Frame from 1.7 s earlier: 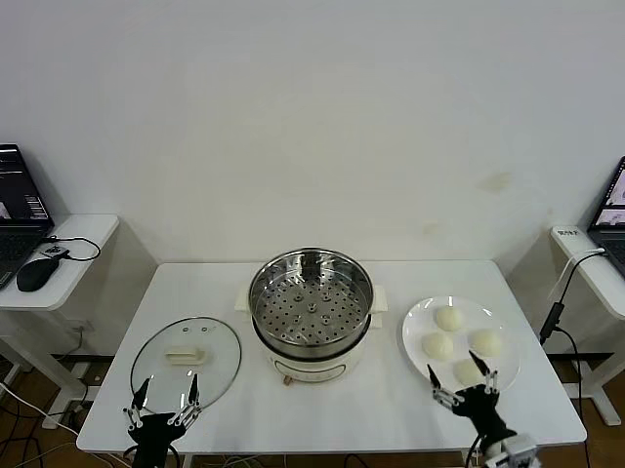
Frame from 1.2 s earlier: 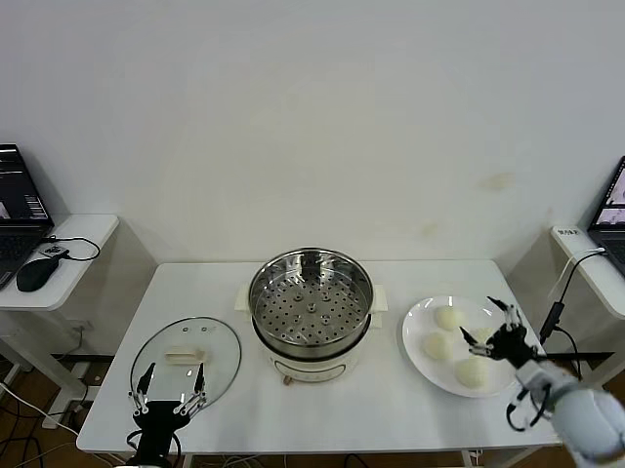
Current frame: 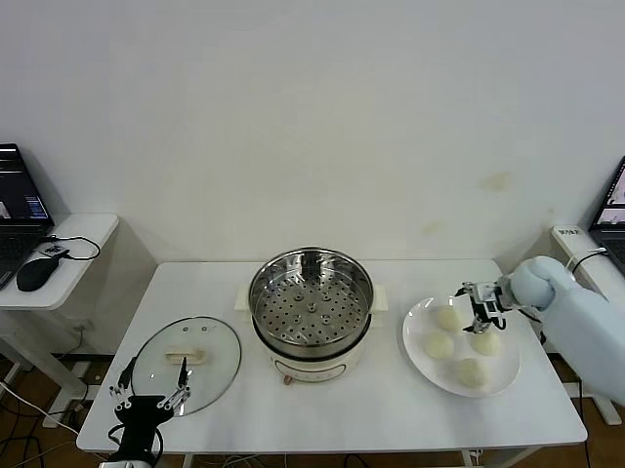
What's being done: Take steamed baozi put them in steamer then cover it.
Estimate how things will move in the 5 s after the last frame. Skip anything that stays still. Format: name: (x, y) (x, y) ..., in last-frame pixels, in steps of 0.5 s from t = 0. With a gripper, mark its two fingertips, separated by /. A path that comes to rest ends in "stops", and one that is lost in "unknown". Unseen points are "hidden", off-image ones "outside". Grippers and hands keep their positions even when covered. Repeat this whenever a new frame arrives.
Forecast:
white baozi: (449, 318) (449, 318) (450, 315) (446, 298) (407, 257) (350, 253) (318, 270) (311, 278) stops
robot's left gripper: (134, 357)/(183, 358) (131, 356)/(180, 356) (129, 358)/(178, 358) (128, 355)/(177, 355) (130, 349)/(179, 349) (125, 342)/(174, 342) (118, 340)/(168, 340) (117, 339)/(167, 338) (114, 336)/(165, 336) (113, 330)/(165, 330) (114, 329)/(165, 330)
robot's right gripper: (455, 300)/(461, 332) (449, 305)/(455, 334) (450, 308)/(455, 330) (447, 287)/(453, 310) (395, 236)/(404, 261) (329, 245)/(344, 268) (306, 269)/(326, 286) (303, 272)/(325, 285) (301, 257)/(330, 278) (381, 242)/(400, 275) (438, 290)/(452, 326)

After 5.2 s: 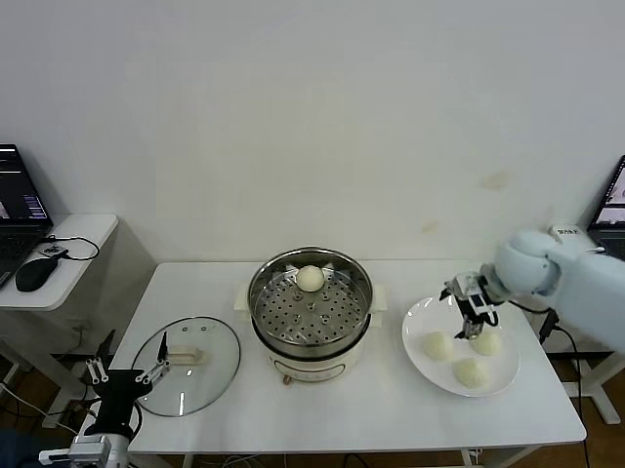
white baozi: (437, 345) (437, 345) (438, 345) (438, 333) (435, 304) (379, 271) (315, 285) (290, 298) (284, 299) stops
robot's left gripper: (112, 331)/(163, 332) (106, 333)/(157, 334) (105, 333)/(156, 334) (104, 333)/(155, 334) (106, 329)/(157, 330) (103, 322)/(155, 323) (95, 318)/(148, 319) (91, 318)/(146, 318) (94, 315)/(149, 315) (97, 312)/(151, 312) (106, 312)/(160, 314)
robot's right gripper: (444, 307)/(456, 343) (445, 332)/(455, 366) (440, 334)/(447, 364) (436, 334)/(441, 358) (438, 299)/(442, 323) (378, 252)/(382, 279) (312, 276)/(315, 301) (289, 290)/(292, 314) (284, 287)/(286, 312) (298, 270)/(305, 304) (391, 270)/(407, 305)

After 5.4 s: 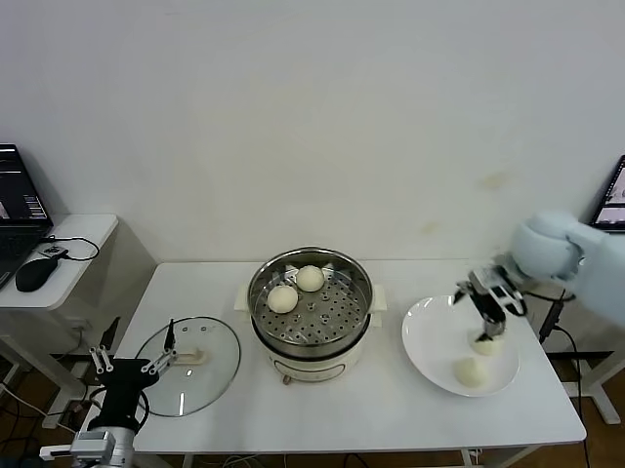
white baozi: (471, 371) (471, 371) (471, 371) (464, 354) (454, 325) (444, 295) (404, 299) (357, 310) (310, 322) (310, 328) (310, 328)
robot's left gripper: (116, 317)/(168, 319) (119, 321)/(171, 324) (118, 323)/(170, 325) (117, 323)/(169, 325) (117, 321)/(169, 323) (115, 317)/(168, 320) (107, 317)/(161, 319) (100, 316)/(155, 317) stops
robot's right gripper: (457, 308)/(476, 345) (475, 349)/(493, 386) (474, 358)/(490, 394) (470, 360)/(482, 393) (470, 359)/(479, 384) (454, 299)/(461, 323) (375, 256)/(385, 281) (316, 290)/(334, 311) (301, 315)/(324, 331) (297, 313)/(328, 333) (330, 272)/(356, 302)

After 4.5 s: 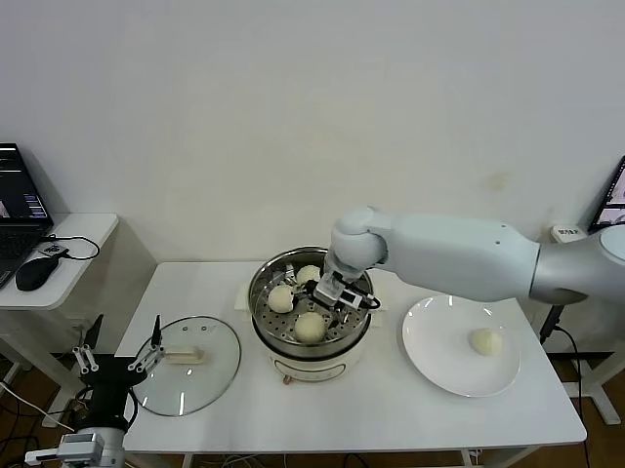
white baozi: (485, 341) (485, 341) (485, 341) (485, 341) (485, 341) (485, 341) (485, 337) (479, 318) (422, 274) (362, 275) (341, 288)
robot's left gripper: (100, 316)/(155, 316) (98, 313)/(153, 314) (107, 310)/(161, 313) (112, 312)/(165, 316) (111, 314)/(165, 317) (112, 314)/(165, 317) (109, 315)/(162, 318) (107, 313)/(161, 316) (112, 314)/(164, 317) (109, 319)/(161, 321) (110, 321)/(161, 323)
robot's right gripper: (297, 313)/(328, 333) (330, 272)/(356, 302) (427, 274)/(441, 310) (472, 311)/(482, 346) (488, 321)/(497, 355) (485, 329)/(492, 358) (485, 331)/(490, 353) (483, 316)/(487, 337) (430, 258)/(434, 281) (360, 260)/(363, 284) (338, 284)/(339, 306)

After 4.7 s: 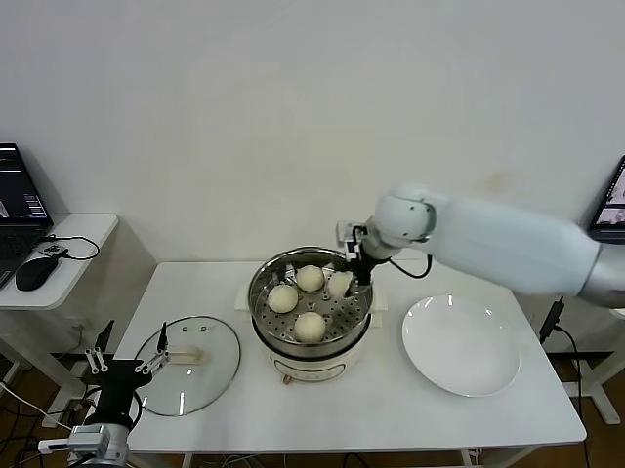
white baozi: (342, 285) (340, 290) (339, 296) (337, 301) stops
robot's left gripper: (111, 321)/(162, 323) (109, 321)/(160, 323) (105, 321)/(156, 322) (105, 321)/(156, 322) (113, 326)/(162, 328) (116, 320)/(157, 336) (154, 344)/(170, 367) (165, 344)/(174, 367) (170, 333)/(178, 356) (174, 324)/(182, 347) (177, 325)/(183, 339)
robot's right gripper: (347, 273)/(349, 295) (339, 288)/(340, 310) (341, 277)/(341, 310) (362, 249)/(353, 285) (384, 218)/(355, 247) (501, 280)/(460, 289) (560, 328)/(513, 328) (567, 345)/(520, 342) (564, 354)/(518, 352) (556, 361)/(511, 359) (551, 364)/(506, 363)

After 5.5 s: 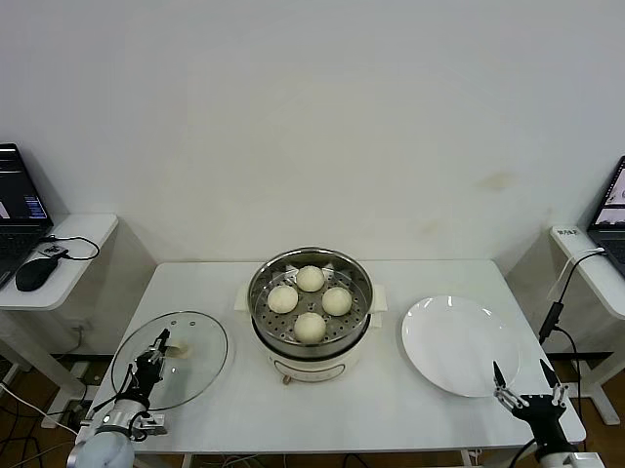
glass lid with cream handle: (170, 361) (153, 334) (186, 317) (219, 300) (250, 287) (273, 290) (296, 293) (310, 295) stops
robot's left gripper: (171, 330)/(171, 332) (150, 309)/(151, 311) (156, 270)/(158, 272) (197, 258)/(198, 260) (239, 251)/(240, 253) (290, 250)/(290, 252) (309, 252)/(309, 255) (310, 258)/(310, 261) (315, 258)/(315, 263) (308, 254)/(311, 275) (266, 264)/(283, 293)
robot's right gripper: (545, 363)/(500, 362) (536, 359)/(492, 361) (520, 362)/(476, 366) (519, 363)/(475, 367) (509, 369)/(465, 374) (503, 373)/(461, 378) (500, 376)/(458, 382) (496, 376)/(454, 382) stops

